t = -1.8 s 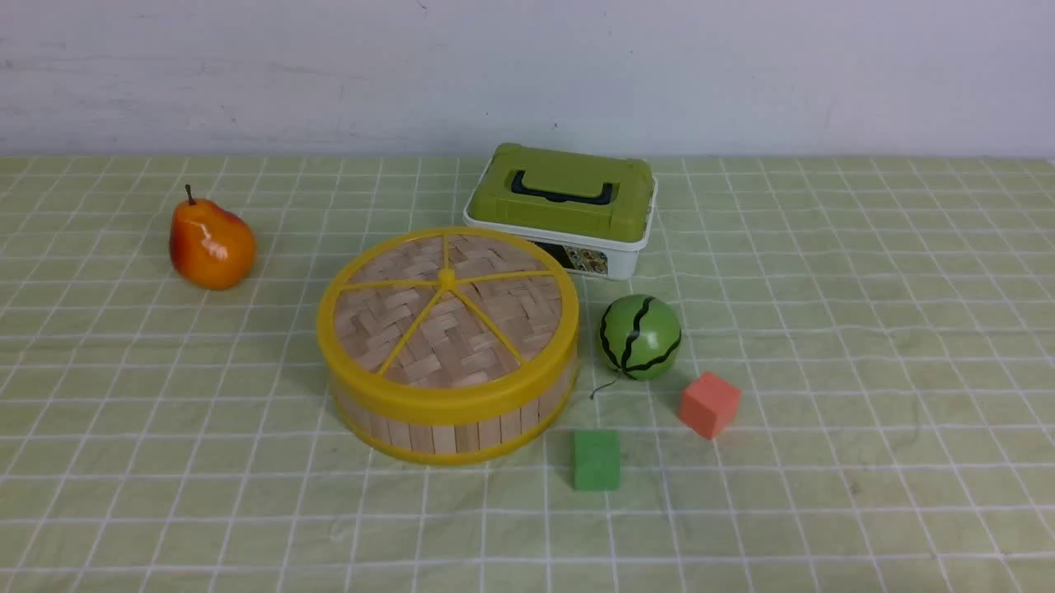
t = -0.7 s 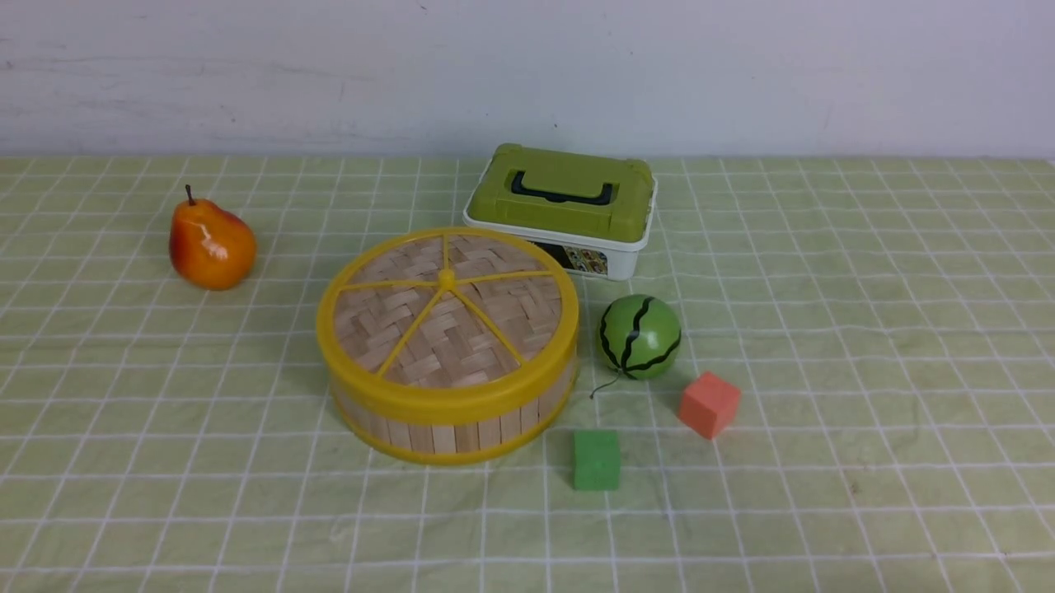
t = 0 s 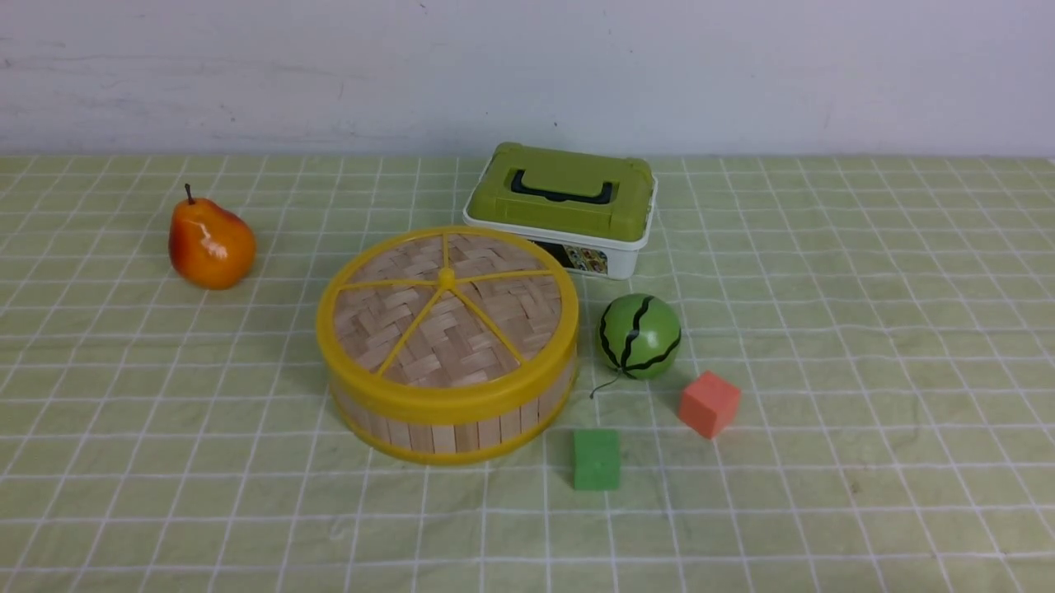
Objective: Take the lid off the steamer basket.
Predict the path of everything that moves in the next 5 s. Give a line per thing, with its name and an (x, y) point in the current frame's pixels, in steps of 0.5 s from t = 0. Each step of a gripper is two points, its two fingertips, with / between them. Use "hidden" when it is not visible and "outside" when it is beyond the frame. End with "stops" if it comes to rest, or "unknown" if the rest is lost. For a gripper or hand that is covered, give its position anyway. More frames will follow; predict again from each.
robot's left gripper: outside outside outside (356, 257)/(356, 257) (457, 220)/(482, 224) (433, 252)/(484, 263) (455, 259)/(466, 260) (447, 266)/(477, 266) (456, 266)/(466, 266) (452, 264)/(473, 264) (448, 278)/(476, 279)

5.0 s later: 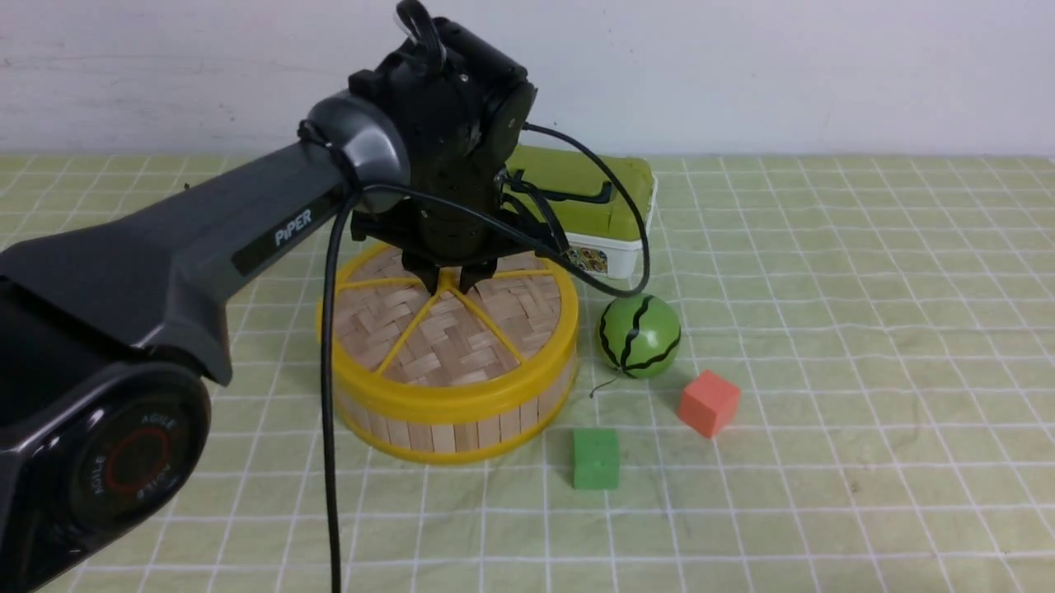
yellow-rimmed woven steamer lid: (448, 321) (448, 283) (294, 340) (172, 388) (183, 397) stops
robot's left gripper: (448, 278)/(476, 279) (455, 241)/(471, 242) outside (170, 341)/(188, 338) (177, 353)/(206, 344) outside outside (8, 576)/(8, 576) outside outside outside

